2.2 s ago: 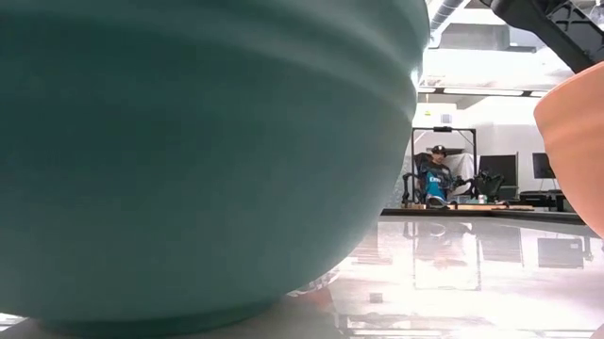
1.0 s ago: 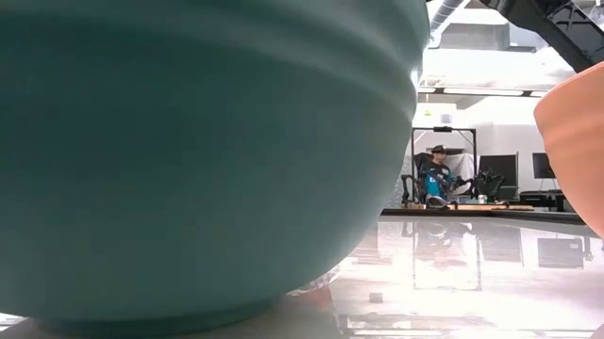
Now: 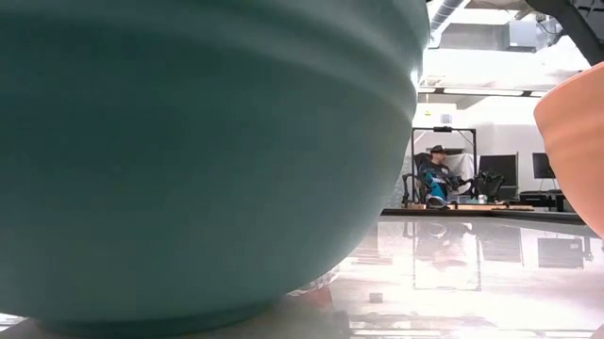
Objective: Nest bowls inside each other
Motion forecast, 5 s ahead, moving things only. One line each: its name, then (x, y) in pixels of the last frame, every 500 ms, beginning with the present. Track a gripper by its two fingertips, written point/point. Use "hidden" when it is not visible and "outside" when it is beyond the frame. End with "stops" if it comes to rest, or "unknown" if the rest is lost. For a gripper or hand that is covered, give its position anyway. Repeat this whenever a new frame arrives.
orange bowl: (590, 143) (590, 143) (590, 143) (589, 142) (589, 140) (588, 137) (590, 137) (583, 133) (550, 113) (484, 84) (421, 66)
right gripper: outside outside outside outside outside outside (587, 131)/(600, 122) (574, 125)/(585, 118) (529, 108)/(539, 102) (455, 80)/(464, 74) (393, 58)/(402, 53)

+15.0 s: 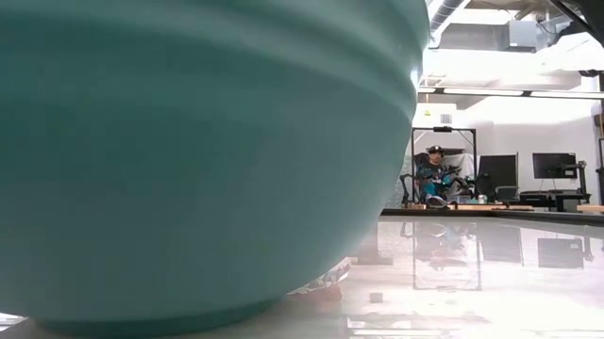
green bowl: (184, 146) (218, 144) (252, 81) (266, 24) (253, 2) (260, 40) (288, 62) (304, 47) (323, 33) hidden hidden
left gripper: outside outside outside (126, 59)/(130, 37) (128, 59)/(132, 37) (130, 59)/(135, 38) (134, 60)/(140, 39) (134, 60)/(140, 39) (134, 60)/(140, 39) (135, 61)/(142, 40) (136, 63)/(145, 42)
right gripper: outside outside outside outside (278, 4)/(286, 0) (281, 33)/(289, 28) (307, 55)/(314, 50) (322, 42)/(330, 37) (338, 30)/(345, 25) outside outside

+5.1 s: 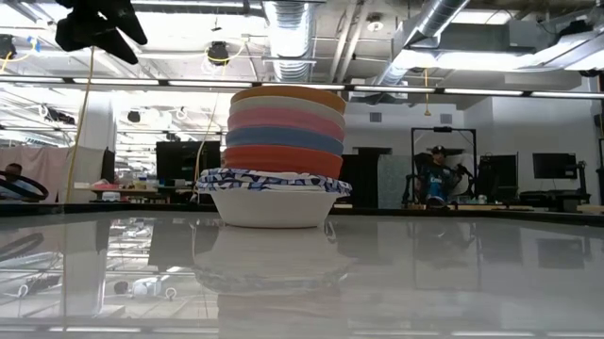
green bowl: hidden (347, 11) (307, 38) (295, 58) (289, 70) (294, 80) (293, 89) (289, 104) (288, 100) (290, 105) (290, 105)
left gripper: (136, 63)/(145, 42) (138, 68)/(150, 49) (138, 69)/(151, 50) (139, 69)/(152, 51) (139, 70)/(153, 51) (139, 70)/(153, 51) (139, 70)/(155, 51) (138, 71)/(155, 52) (137, 72)/(154, 53) (142, 69)/(159, 51) (155, 65)/(170, 47)
right gripper: outside (364, 25)/(371, 21) (326, 59)/(333, 56) (313, 77)/(321, 77) (307, 86)/(315, 87) (310, 93)/(318, 94) (308, 100)/(317, 101) (304, 111)/(315, 112) (304, 105)/(321, 105) (316, 96)/(331, 93) (313, 87)/(329, 84)

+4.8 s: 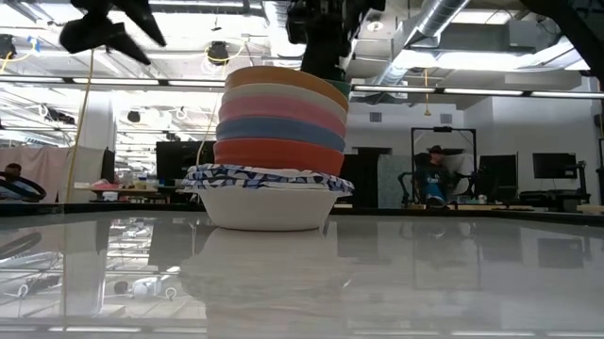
green bowl: (290, 105) (290, 105) (290, 104) (289, 98) (288, 95) (287, 93) stops
left gripper: (149, 64)/(164, 45) (163, 66)/(177, 50) (168, 83)/(182, 69) (180, 78)/(193, 67) (211, 59)/(221, 46) (238, 49)/(245, 35) (246, 72)/(253, 61) (242, 84)/(248, 74) (236, 44)/(236, 36) outside outside
right gripper: (313, 91)/(332, 87) (312, 80)/(325, 80) (311, 100)/(322, 100) (311, 99)/(323, 100) (317, 87)/(331, 88) (325, 74)/(341, 77) (345, 59)/(361, 67) (347, 59)/(363, 67) (359, 34)/(373, 45) outside outside

